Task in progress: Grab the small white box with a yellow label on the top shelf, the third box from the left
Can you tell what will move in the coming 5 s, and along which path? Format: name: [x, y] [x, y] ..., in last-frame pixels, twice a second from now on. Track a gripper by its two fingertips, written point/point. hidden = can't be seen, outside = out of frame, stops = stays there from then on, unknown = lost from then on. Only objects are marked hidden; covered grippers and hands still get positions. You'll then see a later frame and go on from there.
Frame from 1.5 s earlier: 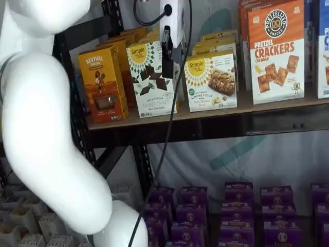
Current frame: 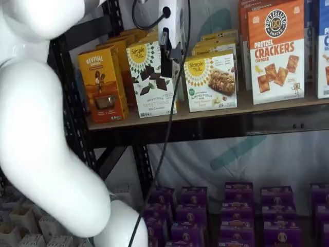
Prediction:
gripper: [167, 76]/[175, 59] [167, 70]/[175, 52] [171, 66]/[179, 49] [178, 66]/[185, 48] [183, 68]/[189, 50] [185, 68]/[191, 50] [189, 70]/[195, 53] [193, 74]/[198, 58] [196, 77]/[200, 63] [197, 76]/[201, 66] [196, 76]/[200, 66]

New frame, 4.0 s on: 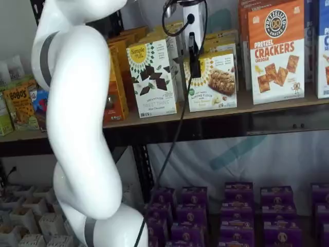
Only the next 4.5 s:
small white and yellow almond flour bar box: [211, 81] [211, 81] [211, 81] [211, 81] [210, 81] [210, 82] [209, 82] [206, 82] [201, 85] [194, 95]
gripper: [196, 77]/[200, 63] [197, 76]/[201, 66] [196, 76]/[200, 66] [195, 75]/[198, 67] [194, 75]/[197, 68] [194, 75]/[196, 69] [193, 74]/[195, 69] [190, 72]/[192, 67] [184, 73]/[187, 69] [176, 83]/[179, 79]

